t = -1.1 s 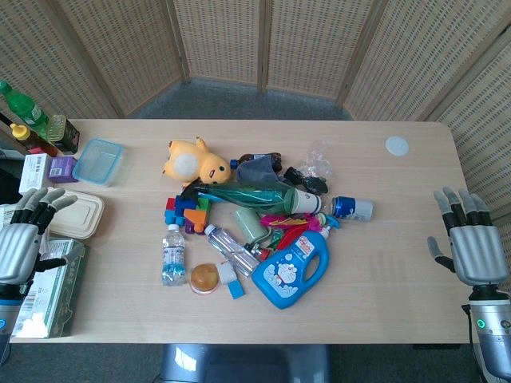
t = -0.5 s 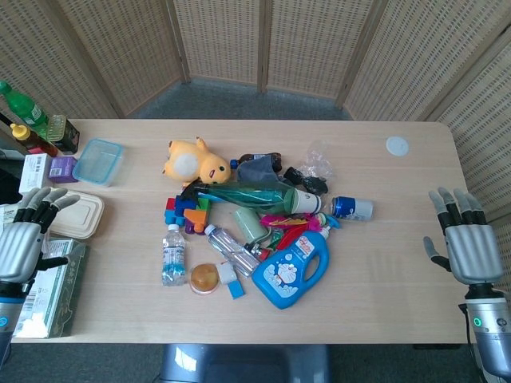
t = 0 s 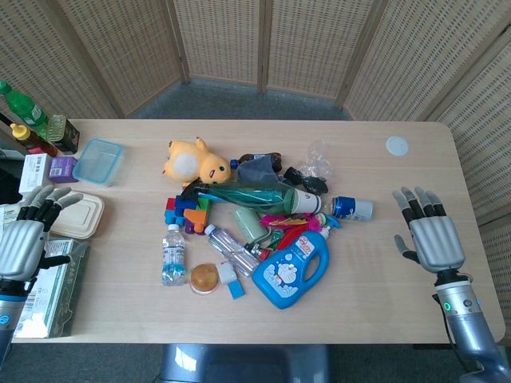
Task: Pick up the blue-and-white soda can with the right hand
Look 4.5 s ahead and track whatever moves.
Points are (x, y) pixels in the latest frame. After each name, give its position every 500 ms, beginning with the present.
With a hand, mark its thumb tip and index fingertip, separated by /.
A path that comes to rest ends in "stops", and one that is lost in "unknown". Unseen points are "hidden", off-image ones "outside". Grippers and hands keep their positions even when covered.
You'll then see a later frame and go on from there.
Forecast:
blue-and-white soda can: (352, 209) (352, 209) (352, 209) (352, 209) (352, 209) (352, 209) (352, 209) (353, 208) (357, 203) (359, 196)
right robot hand: (397, 236)/(395, 192) (371, 238)/(368, 188) (357, 235)/(352, 186) (352, 230)/(348, 184) (353, 226)/(350, 181) (356, 225)/(353, 184) (354, 223)/(352, 189) (355, 222)/(353, 194) (358, 218)/(358, 190) (360, 212)/(362, 183)

